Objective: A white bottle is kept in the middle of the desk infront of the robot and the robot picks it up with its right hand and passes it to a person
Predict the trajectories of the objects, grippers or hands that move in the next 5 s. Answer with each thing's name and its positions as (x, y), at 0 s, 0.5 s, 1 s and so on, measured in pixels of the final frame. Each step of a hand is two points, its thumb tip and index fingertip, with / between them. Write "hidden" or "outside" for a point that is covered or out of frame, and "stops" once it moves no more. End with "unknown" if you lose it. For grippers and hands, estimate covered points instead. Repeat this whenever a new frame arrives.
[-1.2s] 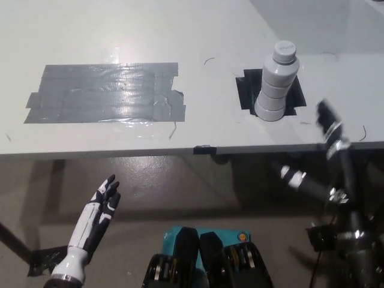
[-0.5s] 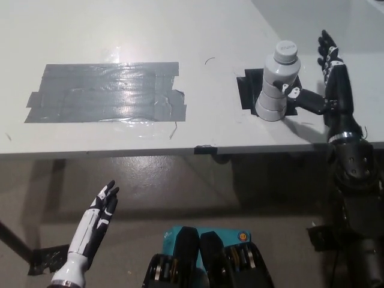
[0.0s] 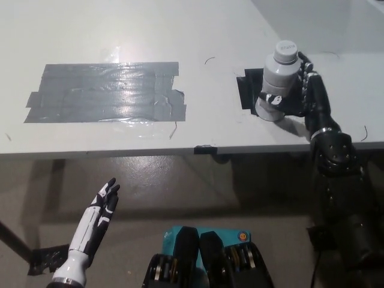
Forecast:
white plastic bottle: (277, 83) (279, 76) (283, 56) (268, 36) (230, 33) (219, 59) (213, 58) hidden hidden hidden hidden
left robot hand: (117, 196)/(115, 178) (117, 192)/(115, 176) (117, 192)/(115, 175) (116, 192)/(115, 175) (117, 191)/(115, 173) (118, 189)/(115, 170) (120, 188)/(115, 169) (121, 186)/(116, 167) (120, 185)/(116, 167) (121, 174)/(119, 157) (124, 160)/(122, 143)
right robot hand: (260, 95)/(299, 53) (259, 99)/(292, 72) (267, 75)/(293, 59) (252, 53)/(280, 37) (217, 52)/(243, 30) (207, 80)/(231, 60) (198, 92)/(229, 63) (191, 82)/(220, 40) (205, 105)/(239, 56) (238, 147)/(275, 91) (267, 176)/(302, 111)
human hand: outside outside outside (179, 6)/(173, 23) (185, 20)/(179, 51) (233, 36)/(200, 52) (227, 38)/(195, 52) outside outside outside outside

